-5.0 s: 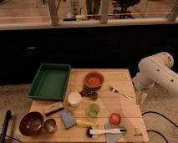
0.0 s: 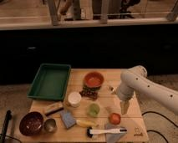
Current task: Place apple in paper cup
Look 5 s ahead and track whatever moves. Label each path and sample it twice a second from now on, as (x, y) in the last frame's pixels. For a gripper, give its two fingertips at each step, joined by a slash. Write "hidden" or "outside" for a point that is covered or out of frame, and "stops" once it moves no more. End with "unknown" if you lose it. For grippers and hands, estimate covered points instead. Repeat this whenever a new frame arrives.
red apple: (115, 119) (115, 119) (115, 119) (115, 119) (115, 119) (115, 119) (115, 119) (116, 118) (118, 116) (121, 114) (122, 112)
robot's right gripper: (123, 114)/(113, 97) (123, 116)/(112, 98) (122, 119)/(111, 101) (122, 123)/(111, 105) (122, 125)/(111, 106) (122, 126)/(111, 108) (122, 128)/(111, 109) (118, 124)/(114, 115) (119, 117)/(119, 116) (122, 114)/(121, 113) (122, 113)/(121, 111)

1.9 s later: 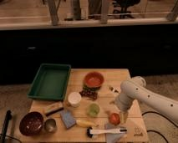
red apple: (115, 119) (115, 119) (115, 119) (116, 118) (118, 117) (121, 115) (122, 113) (119, 111) (115, 110) (112, 108) (108, 106)
robot's right gripper: (122, 124)/(111, 106) (122, 126)/(111, 107) (122, 128)/(111, 109) (119, 126)/(112, 114) (119, 118)/(118, 116) (121, 115)/(121, 113) (123, 113)/(122, 112) (115, 111)/(113, 108) (111, 108)/(109, 106) (105, 106)/(103, 103) (101, 104)/(99, 102)

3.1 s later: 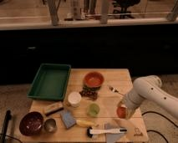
red apple: (122, 112) (118, 111) (115, 109) (111, 108) (107, 106) (103, 105) (100, 103) (96, 101) (92, 100) (88, 98) (85, 97)
robot's right gripper: (122, 113)/(121, 111) (114, 110)/(113, 108) (109, 107)/(107, 105) (104, 106)/(102, 103) (100, 103)/(98, 101) (91, 99)/(91, 98) (86, 97)/(85, 96) (84, 97)/(84, 96) (83, 96)/(82, 95) stops

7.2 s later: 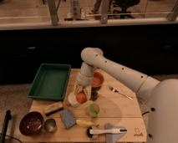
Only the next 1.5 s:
red apple: (81, 98) (79, 96) (77, 95) (76, 94)
robot's right gripper: (79, 98)/(78, 97) (77, 97)/(76, 96) (75, 95)/(74, 95) (74, 95)/(73, 94)

